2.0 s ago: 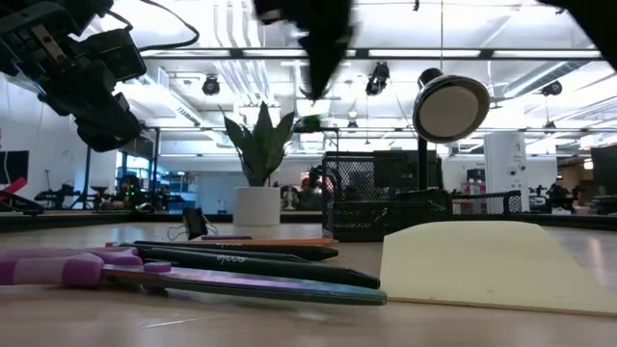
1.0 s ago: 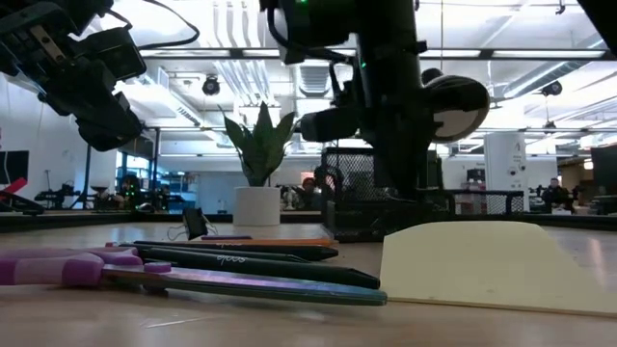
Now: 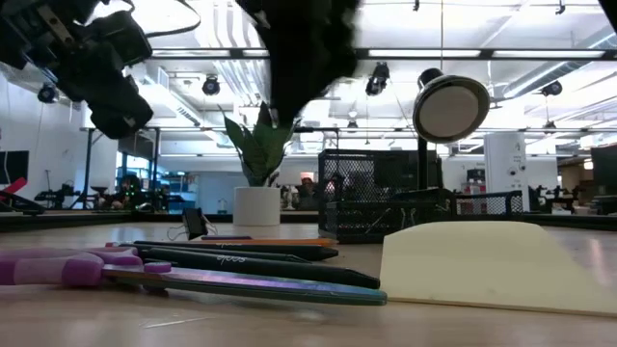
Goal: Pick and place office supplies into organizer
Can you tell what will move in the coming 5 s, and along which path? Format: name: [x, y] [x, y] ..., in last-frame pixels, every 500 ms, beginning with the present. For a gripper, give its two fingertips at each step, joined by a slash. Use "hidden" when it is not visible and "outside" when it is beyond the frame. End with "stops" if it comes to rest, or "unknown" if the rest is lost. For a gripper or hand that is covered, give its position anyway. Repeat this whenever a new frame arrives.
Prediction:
large black binder clip: [194, 225] [194, 225] [194, 225] [194, 225] [194, 225] [195, 225] [205, 213] [192, 162] [204, 152] [216, 142] [235, 129]
robot's left gripper: [147, 111]/[146, 109] [123, 158]/[121, 156] [115, 175]/[114, 173] [115, 179]/[114, 177] [118, 179]/[117, 177] [117, 179]/[117, 177] [118, 178]/[117, 176] [137, 136]/[136, 133] [92, 83]/[90, 79] [145, 57]/[144, 53] [132, 33]/[132, 28]
robot's right gripper: [262, 130]/[275, 132] [198, 155]/[205, 150] [202, 205]/[201, 198] [200, 210]/[198, 204] [197, 226]/[195, 220] [206, 240]/[205, 237] [219, 235]/[219, 235] [196, 175]/[196, 175] [217, 162]/[218, 162] [227, 156]/[227, 156] [251, 146]/[251, 146]

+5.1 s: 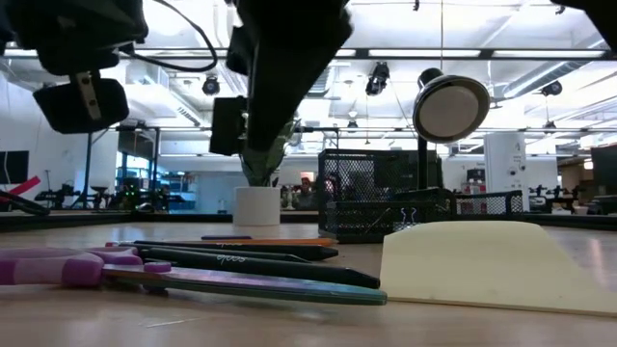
large black binder clip: [237, 127] [246, 134] [247, 129] [250, 119] [258, 109] [296, 123] [344, 151] [353, 193] [357, 213] [361, 218] [361, 218]
black pen: [236, 250] [236, 250] [236, 250] [243, 249] [255, 249] stops
robot's left gripper: [128, 35]/[127, 30] [110, 63]/[108, 58] [98, 167]/[97, 163] [121, 258]/[121, 256] outside outside outside outside outside outside outside
robot's right gripper: [257, 145]/[257, 145] [261, 150]/[261, 150] [257, 142]/[257, 142] [259, 130]/[259, 130] [258, 119]/[258, 119] [318, 141]/[318, 141] [353, 156]/[353, 156] [372, 203]/[372, 203] [349, 213]/[353, 210] [335, 163]/[338, 156] [173, 135]/[182, 135]

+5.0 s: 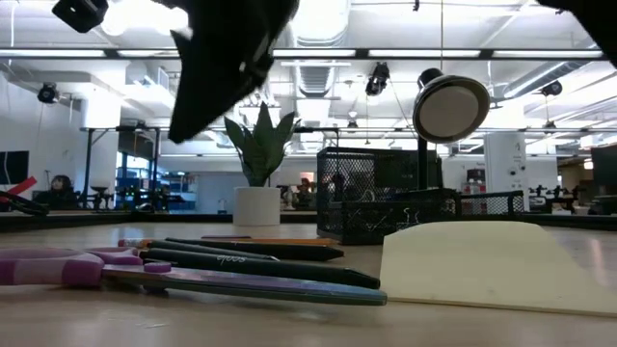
flat purple item: [227, 238] [227, 238] [227, 238] [227, 238] [213, 186] [303, 123] [371, 143] [401, 184] [397, 209] hidden hidden
robot's left gripper: outside outside outside outside outside outside outside outside outside outside [73, 111]/[66, 101]
robot's right gripper: [175, 140]/[184, 139] [218, 223]/[222, 218] [233, 250]/[235, 243] [240, 259]/[243, 256] [212, 193]/[216, 193] [309, 111]/[312, 110] [364, 121]/[366, 121] [402, 187]/[401, 184] [396, 204]/[394, 195] [388, 182]/[382, 165] [459, 133]/[440, 123]

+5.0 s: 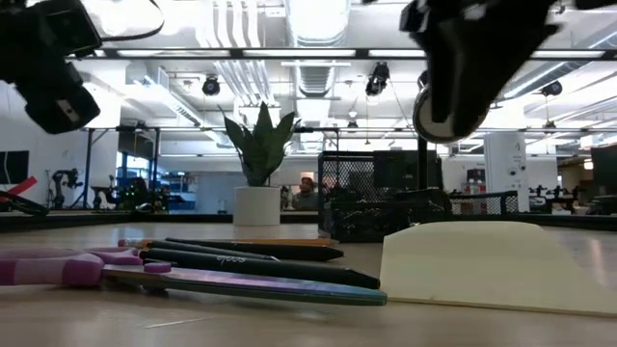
orange pen: hidden hidden hidden hidden hidden [43, 247] [43, 247] [33, 247] stops
robot's left gripper: [73, 111]/[66, 101] outside outside outside outside [19, 238]/[18, 238] [19, 182]/[19, 182] outside outside outside [12, 239]/[12, 239]
robot's right gripper: [459, 133]/[440, 123] [351, 172]/[357, 176] [187, 116]/[187, 116] [183, 118]/[183, 118] [91, 127]/[91, 127] [125, 182]/[125, 182] [139, 190]/[139, 190] [109, 233]/[109, 233] [85, 203]/[86, 203] [131, 203]/[131, 203] [151, 167]/[151, 167]

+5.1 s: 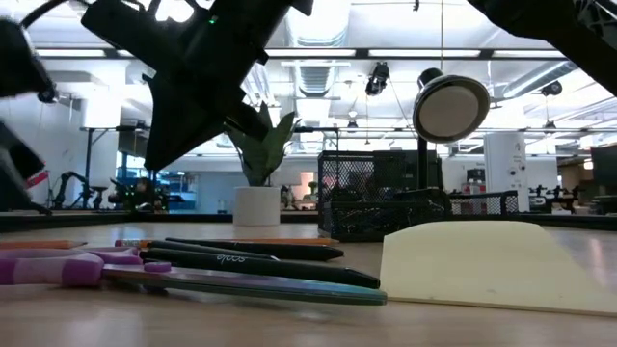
orange pen: [29, 247] [29, 247] [29, 247] [29, 247] [29, 250] [37, 250] [43, 249] [66, 243] [63, 249] stops
robot's left gripper: [17, 201]/[17, 201] outside outside outside outside outside outside outside outside outside outside
robot's right gripper: [150, 167]/[150, 167] [151, 172]/[151, 172] [149, 168]/[149, 168] [149, 165]/[149, 165] [155, 169]/[155, 169] [121, 154]/[121, 154] [123, 204]/[124, 204] [150, 228]/[150, 228] [144, 218]/[144, 218] [141, 224]/[142, 224] [150, 243]/[150, 243]

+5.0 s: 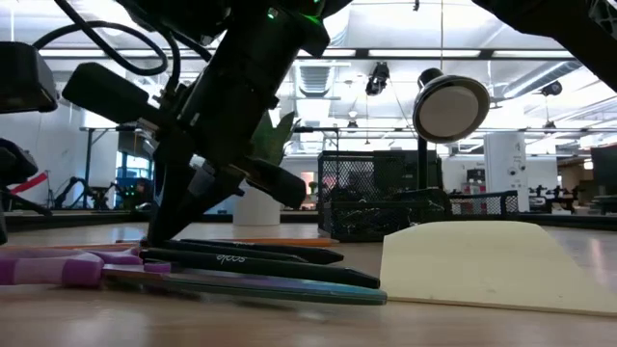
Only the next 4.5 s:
orange pen: [62, 249] [58, 248] [54, 248] [49, 244] [43, 236] [43, 236] [59, 249] [67, 250] stops
robot's left gripper: outside outside outside outside [5, 178]/outside outside outside outside outside outside
robot's right gripper: [150, 243]/[150, 243] [129, 232]/[129, 233] [131, 243]/[131, 243] [133, 246]/[133, 246] [135, 247]/[135, 247] [135, 246]/[135, 246] [135, 245]/[135, 245] [123, 224]/[123, 225] [135, 245]/[135, 245] [115, 217]/[116, 217]

